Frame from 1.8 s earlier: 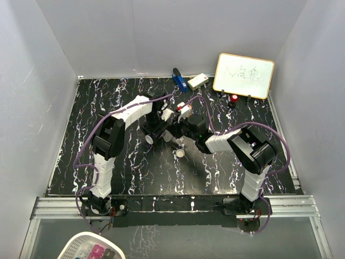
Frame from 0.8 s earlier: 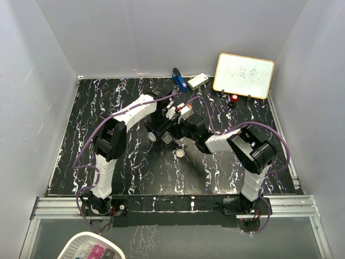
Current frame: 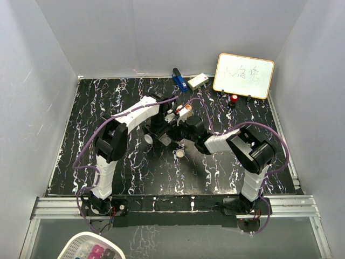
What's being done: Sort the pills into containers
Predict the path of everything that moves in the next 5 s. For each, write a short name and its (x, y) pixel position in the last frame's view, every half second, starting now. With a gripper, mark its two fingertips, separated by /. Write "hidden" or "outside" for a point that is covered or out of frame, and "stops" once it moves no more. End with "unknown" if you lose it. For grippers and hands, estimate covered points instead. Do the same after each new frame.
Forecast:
robot's left gripper: (147, 138)/(154, 144) (148, 138)/(155, 144) (149, 135)/(156, 142) (147, 135)/(154, 142) (151, 140)/(158, 147) (154, 141)/(160, 147) (154, 140)/(160, 147) (151, 139)/(157, 146) (149, 137)/(155, 144) stops
robot's right gripper: (166, 132)/(168, 131) (167, 133)/(173, 129) (175, 124)/(178, 122) (174, 127)/(176, 125) (168, 131)/(171, 128) (166, 132)/(169, 128) (166, 132)/(167, 131) (163, 131)/(164, 130) (162, 129)/(163, 128) stops

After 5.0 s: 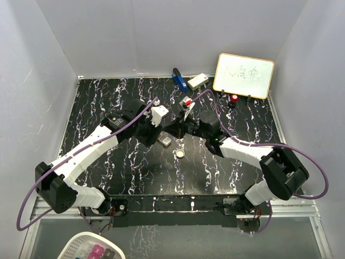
robot's left gripper: (147, 135)/(154, 142) (145, 144)/(152, 150) (147, 142)/(154, 148) (148, 141)/(155, 146) stops
robot's right gripper: (162, 128)/(163, 127) (163, 130)/(166, 127) (182, 120)/(186, 119) (188, 122)/(192, 122) (189, 125)/(193, 125) stops

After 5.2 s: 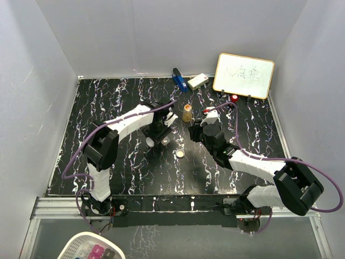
white pill bottle: (153, 138) (152, 136) (151, 130) (150, 125) (151, 124) (151, 123) (151, 122) (151, 122) (151, 122) (151, 122) (151, 117)
robot's left gripper: (148, 140)/(155, 145) (148, 134)/(155, 140) (143, 133)/(151, 139) (143, 131)/(152, 135) (145, 128)/(153, 133) (145, 127)/(154, 131) (144, 127)/(153, 131) (144, 127)/(153, 131) (145, 126)/(154, 130) (145, 127)/(154, 131) (144, 123)/(153, 127)
robot's right gripper: (189, 127)/(193, 127) (189, 128)/(193, 127) (191, 145)/(195, 144) (186, 148)/(190, 147) (182, 148)/(186, 147) (182, 152)/(186, 151) (180, 150)/(181, 150) (189, 146)/(190, 146) (198, 139)/(199, 138) (200, 146)/(201, 145) (188, 149)/(195, 145)

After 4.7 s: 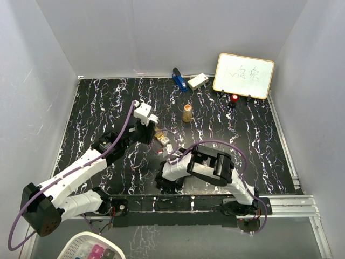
white pill bottle: (151, 122) (150, 112) (149, 120) (153, 127) (158, 133) (164, 138) (164, 138) (163, 145) (161, 147) (163, 144) (165, 141)
white bottle cap: hidden hidden (199, 153) (199, 153) hidden hidden hidden hidden (188, 108) (175, 117) (169, 122)
robot's left gripper: (145, 127)/(154, 131) (145, 117)/(154, 120) (143, 124)/(152, 128) (146, 130)/(155, 135) (157, 136)/(163, 142) (162, 139)/(167, 146) (162, 139)/(168, 146) (162, 146)/(167, 154) (162, 144)/(166, 153) (165, 144)/(168, 155) (168, 130)/(172, 141)
robot's right gripper: (194, 151)/(200, 147) (193, 144)/(201, 140) (202, 131)/(206, 130) (194, 146)/(197, 145) (193, 149)/(197, 148) (194, 151)/(198, 149) (196, 154)/(197, 153) (190, 131)/(191, 130) (184, 108)/(185, 108) (169, 117)/(169, 117) (175, 123)/(175, 122)

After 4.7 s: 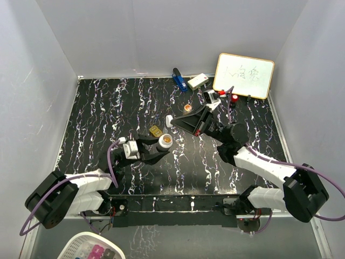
white pill bottle: (164, 143) (166, 139) (168, 134) (165, 131) (162, 127) (163, 126) (156, 128) (152, 129) (157, 128) (159, 128) (160, 128)
robot's left gripper: (166, 139)/(169, 150) (170, 128)/(174, 139) (170, 128)/(174, 140) (167, 125)/(171, 137) (165, 121)/(170, 132) (166, 120)/(171, 131) (163, 122)/(168, 133) (152, 122)/(159, 132) (158, 123)/(165, 133) stops
robot's right gripper: (171, 120)/(170, 120) (168, 121)/(168, 121) (170, 121)/(169, 121) (172, 123)/(171, 124) (176, 127)/(175, 126) (169, 125)/(169, 125) (172, 125)/(171, 124) (193, 105)/(195, 105) (213, 113)/(219, 114) (238, 107)/(245, 110) (243, 110)/(249, 114)

